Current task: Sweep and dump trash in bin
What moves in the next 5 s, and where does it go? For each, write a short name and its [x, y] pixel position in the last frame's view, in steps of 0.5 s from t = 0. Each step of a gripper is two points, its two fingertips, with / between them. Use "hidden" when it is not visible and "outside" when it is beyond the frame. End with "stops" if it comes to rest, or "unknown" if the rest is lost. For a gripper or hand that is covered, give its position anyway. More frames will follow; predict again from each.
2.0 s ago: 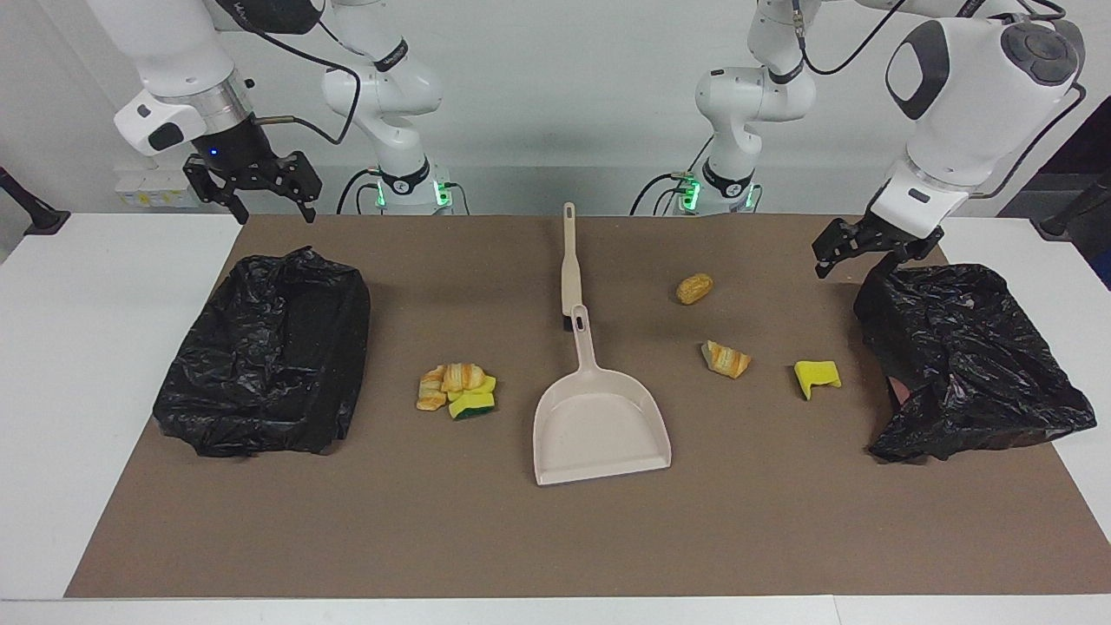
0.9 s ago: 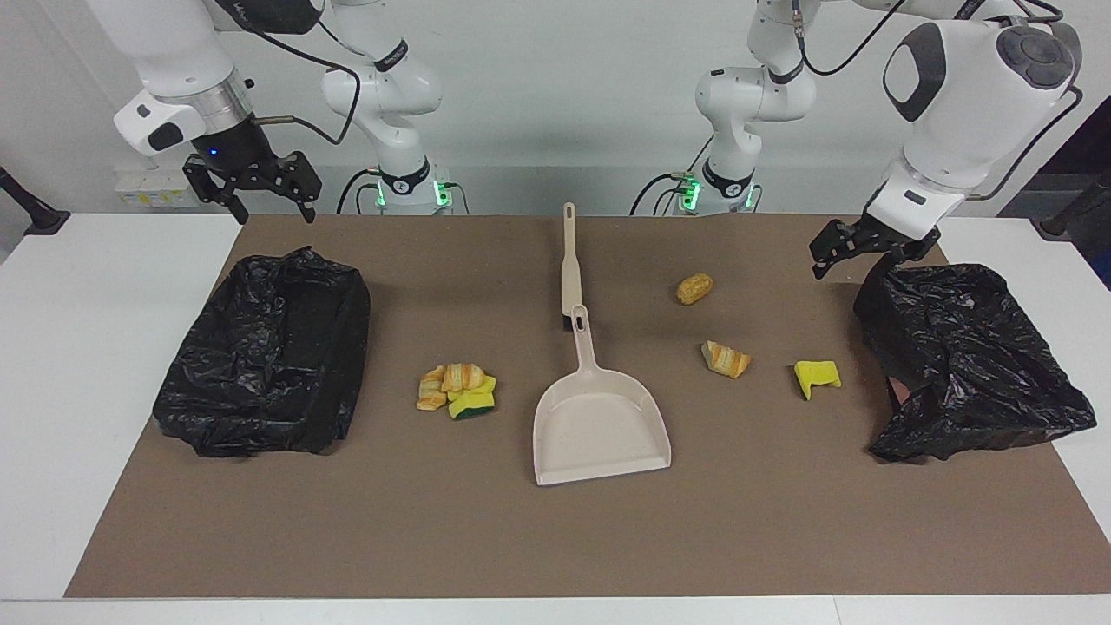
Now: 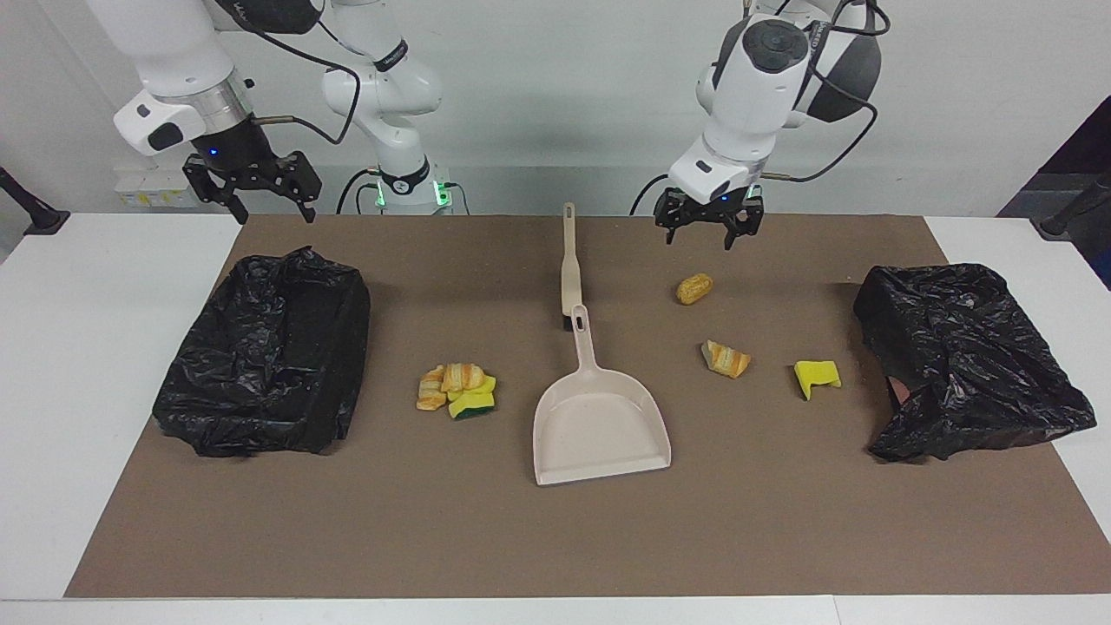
beige hand brush: [569, 271] [569, 271] [569, 271] [569, 271] [569, 271] [569, 271] [571, 271] [613, 269] [687, 283] [704, 279] [707, 274]
robot's left gripper: [673, 242]/[727, 247] [590, 233]/[637, 239] [553, 231]/[593, 238] [551, 242]/[590, 250] [551, 241]/[590, 248] [551, 241]/[587, 247] [571, 241]/[582, 243] [607, 229]/[619, 229] [665, 248]/[677, 244] [674, 249]/[682, 240] [667, 263]/[672, 253]
robot's right gripper: [247, 220]/[309, 219] [247, 220]/[309, 219] [255, 220]/[317, 219] [267, 220]/[329, 217] [267, 221]/[329, 218] [271, 222]/[334, 218] [272, 222]/[334, 219] [290, 228]/[352, 224] [413, 286]/[471, 284] [522, 320]/[573, 317] [554, 341]/[602, 338]

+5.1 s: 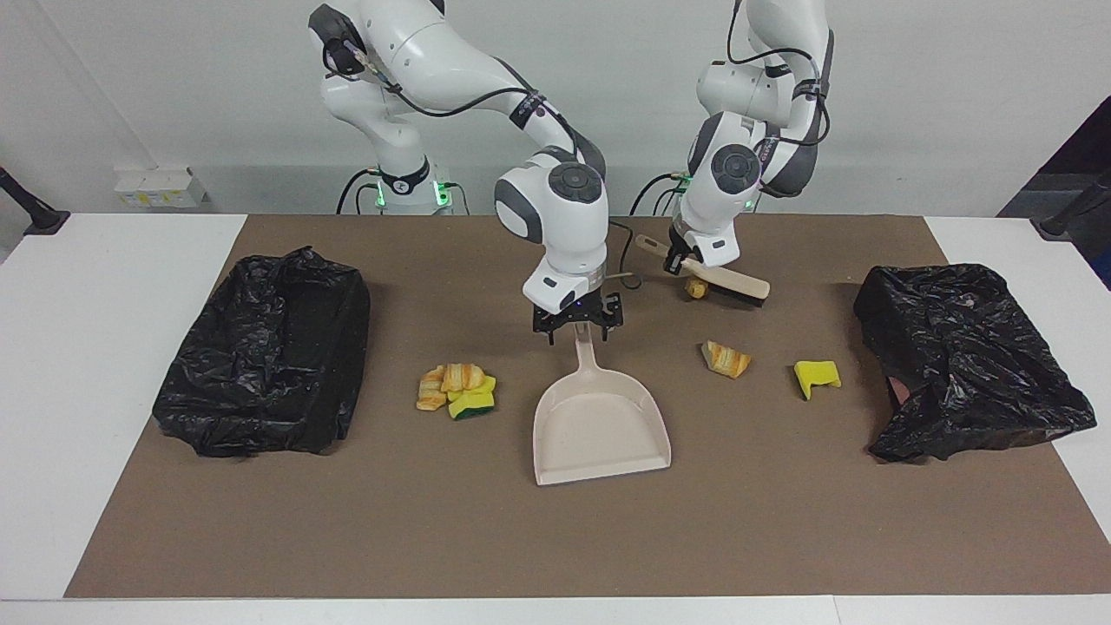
beige hand brush: [708, 273] [746, 315] [787, 318] [822, 321] [821, 312] [798, 305] [752, 312] [691, 307] [660, 280] [706, 262] [729, 246]
beige dustpan: [599, 410] [599, 410] [607, 413] [601, 346] [599, 328] [603, 332] stops
brown bread roll: [694, 288] [712, 297] stops
striped croissant piece: [726, 359] [726, 359] [726, 359] [726, 359] [726, 359] [725, 359] [720, 359] [663, 352] [642, 337] [663, 345] [663, 345]
yellow sponge piece: [816, 377] [816, 377] [816, 377] [816, 377] [808, 377] [791, 379] [765, 387] stops
robot's left gripper: [667, 268]/[671, 258] [701, 313]/[702, 302] [739, 309]/[742, 299] [774, 298]/[782, 290] [792, 277]/[803, 273] [786, 271]/[797, 271] [747, 276]/[760, 278] [690, 274]/[702, 277] [648, 247]/[660, 248] [672, 229]/[683, 223] [689, 224]/[697, 217]
robot's right gripper: [553, 342]/[602, 339] [567, 342]/[600, 339] [572, 345]/[588, 341] [530, 296]/[542, 286] [520, 304]/[525, 291] [539, 312]/[543, 299] stops

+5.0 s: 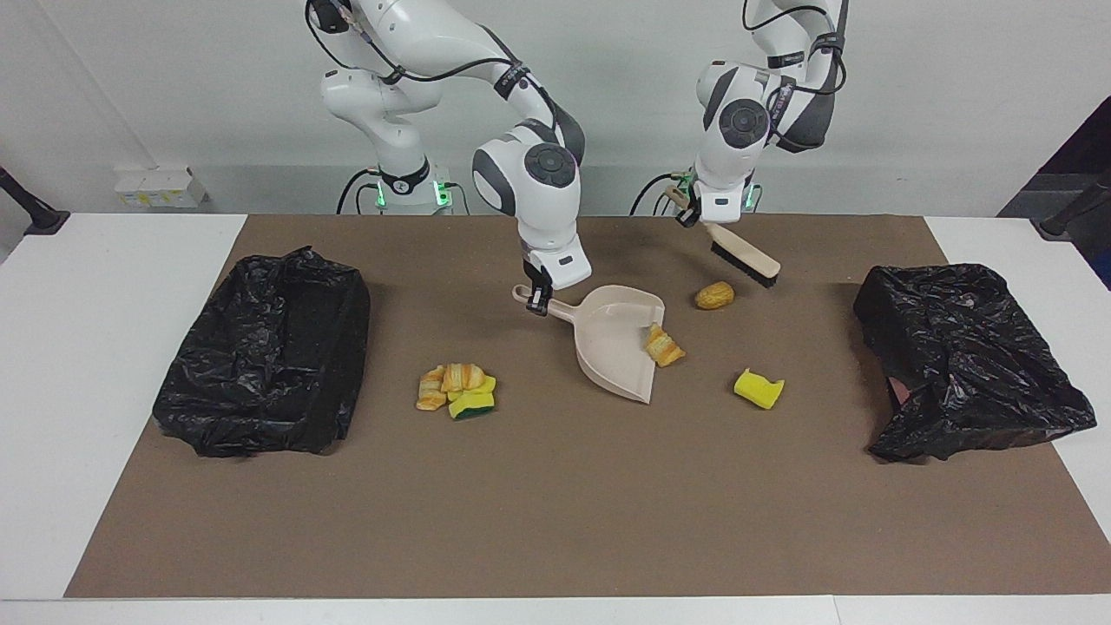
beige hand brush: [729, 245] [717, 276] [717, 318] [750, 333] [814, 345] [795, 339] [743, 329] [664, 309] [672, 318] [723, 346] [677, 339]
brown bread roll: [713, 295] [708, 302] [691, 338] [704, 340] [701, 340] [701, 340] [701, 340] [638, 323] [615, 318] [620, 323] [623, 324]
striped croissant piece: [663, 345] [663, 345] [663, 345] [663, 345] [663, 347] [663, 347] [665, 347] [622, 343] [598, 340] stops
yellow sponge piece: [759, 389] [759, 389] [759, 389] [759, 389] [759, 389] [759, 389] [723, 394] [672, 391] [672, 391] [664, 386] [639, 370]
robot's left gripper: [689, 224]/[697, 216] [676, 260]/[682, 253] [676, 312]/[682, 304] [720, 313]/[728, 306] [777, 312]/[787, 309] [751, 300]/[762, 300] [685, 284]/[697, 286] [645, 269]/[656, 272] [699, 288]/[712, 292] [726, 318]/[738, 322] [671, 300]/[682, 304]

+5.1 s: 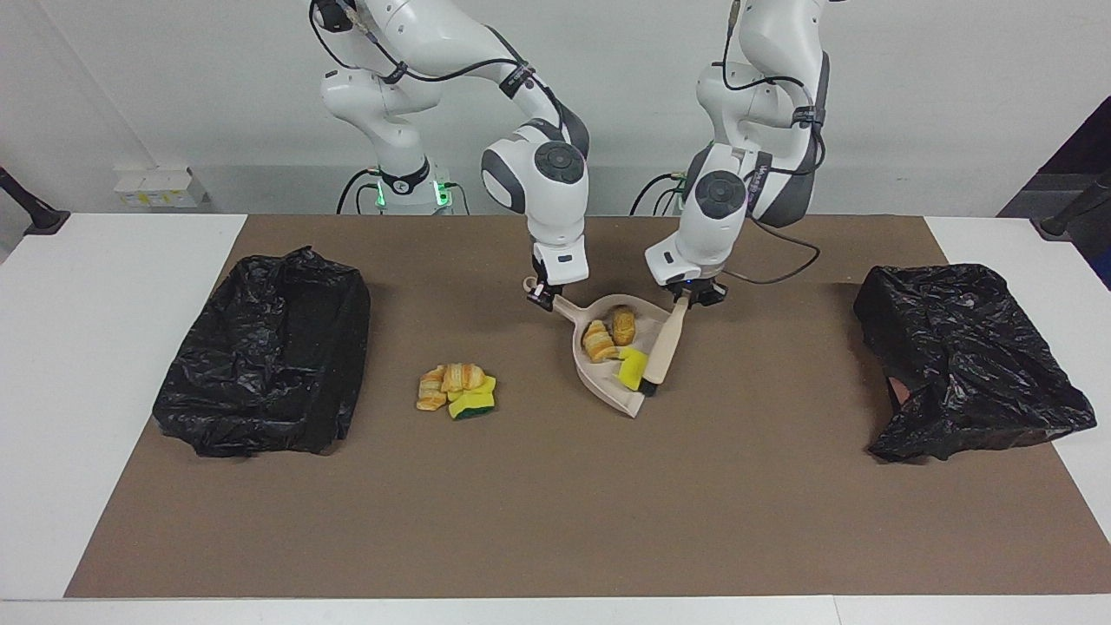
beige hand brush: [665, 337] [721, 354] [739, 354] [703, 332] [650, 293] [631, 276] stops
beige dustpan: [614, 345] [614, 345] [601, 340] [480, 327] [344, 314] [273, 306] [228, 300] [209, 290] [231, 256] [319, 279] [510, 365]
brown bread roll: [623, 325] [623, 325] [609, 320] [498, 302] [374, 289] [322, 284] [303, 283] [320, 304] [321, 304] hidden [321, 304]
striped croissant piece: [599, 342] [599, 342] [583, 337] [462, 321] [331, 308] [283, 308] [268, 313] [282, 321] stops
yellow sponge piece: [632, 366] [637, 375] [623, 370] [505, 354] [371, 339] [322, 335] [309, 336] stops
robot's left gripper: [667, 298]/[678, 302] [717, 317]/[730, 320] [719, 316]/[732, 314] [665, 291]/[677, 289] [607, 247]/[618, 246] [605, 246]/[618, 243] [613, 265]/[650, 254] [676, 299]/[717, 291] [770, 310]/[817, 308] [841, 294]/[889, 292] [853, 272]/[909, 273]
robot's right gripper: [547, 309]/[555, 299] [547, 309]/[555, 299] [515, 296]/[523, 285] [359, 269]/[373, 257] [209, 258]/[224, 246] [149, 252]/[161, 239] [134, 258]/[143, 244] [121, 254]/[126, 237] [142, 209]/[149, 193] [308, 229]/[326, 220] [483, 283]/[501, 281]

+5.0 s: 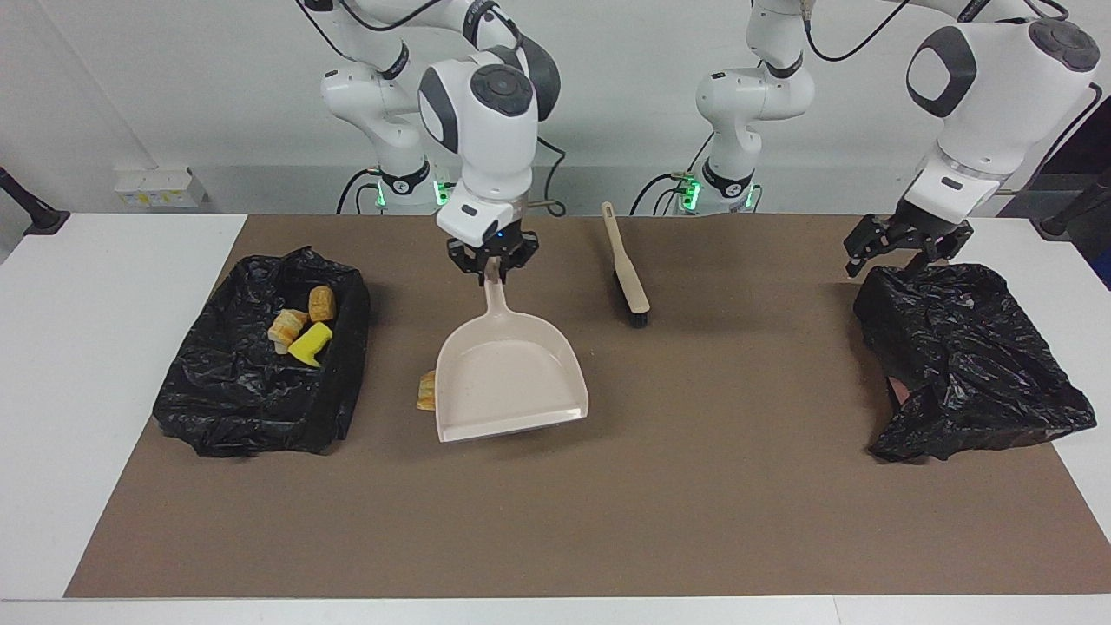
beige hand brush: [627, 271] [627, 271] hidden hidden [627, 271] [627, 271] [627, 271] [627, 271] [618, 269] [585, 266] [487, 291]
beige dustpan: [509, 365] [552, 390] [632, 434] [632, 434] [632, 434] [632, 434] [632, 434] [632, 434] [632, 434] [639, 440] [668, 446]
robot's left gripper: [854, 273]/[909, 273] [843, 248]/[901, 251] [847, 248]/[904, 251] [826, 245]/[884, 249] [771, 269]/[828, 274] [685, 321]/[738, 324] [622, 354]/[671, 356] [597, 356]/[645, 358] [609, 362]/[629, 362] [640, 372]/[656, 373] [698, 355]/[715, 360]
robot's right gripper: [480, 281]/[498, 279] [590, 345]/[607, 344] [611, 361]/[627, 360] [604, 307]/[654, 299] [591, 242]/[635, 233] [593, 246]/[631, 234] [595, 240]/[632, 226] [605, 242]/[621, 235] [588, 241]/[598, 237] [516, 222]/[528, 219] [429, 279]/[443, 278]

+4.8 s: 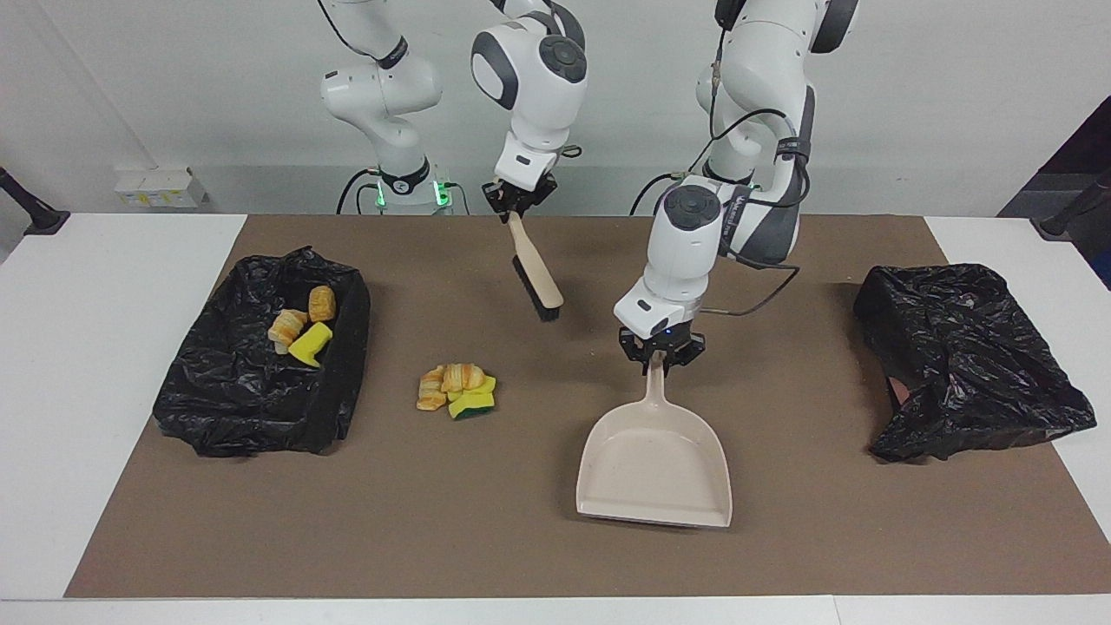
beige hand brush: [530, 259] [427, 336] [414, 363] [469, 360] [520, 349] [550, 334] [535, 333] [556, 304] [576, 266] [596, 241] [608, 219]
beige dustpan: [654, 451] [679, 430] [659, 394] [617, 357] [599, 349] [594, 351] [595, 351] [597, 352] [607, 362] [617, 375] [629, 384]
striped croissant piece: [432, 389] [432, 389] [444, 387] [488, 380] [546, 372] [584, 368] [588, 370] [592, 371] [600, 383] [614, 395] [626, 404]
striped croissant piece: [462, 377] [462, 377] [472, 375] [514, 365] [567, 353] [602, 346] [607, 346] [609, 349] [619, 357] [632, 367] [643, 376]
yellow and green sponge piece: [472, 401] [472, 401] [481, 400] [507, 405] [540, 410] [573, 403] [557, 405] [572, 384] [582, 343] [594, 339] [606, 344]
robot's left gripper: [682, 365]/[700, 369] [726, 342]/[741, 352] [726, 329]/[735, 343] [679, 316]/[685, 329] [664, 310]/[670, 322] [658, 315]/[664, 327] [660, 317]/[666, 329] [662, 318]/[668, 330] [673, 326]/[680, 338] [680, 333]/[688, 345] [698, 344]/[706, 357]
robot's right gripper: [461, 249]/[475, 248] [388, 311]/[403, 311] [414, 321]/[427, 322] [464, 318]/[477, 319] [540, 307]/[552, 305] [542, 292]/[555, 289] [499, 303]/[513, 300] [537, 264]/[550, 261] [569, 217]/[581, 214] [591, 199]/[603, 197] [609, 177]/[622, 176]

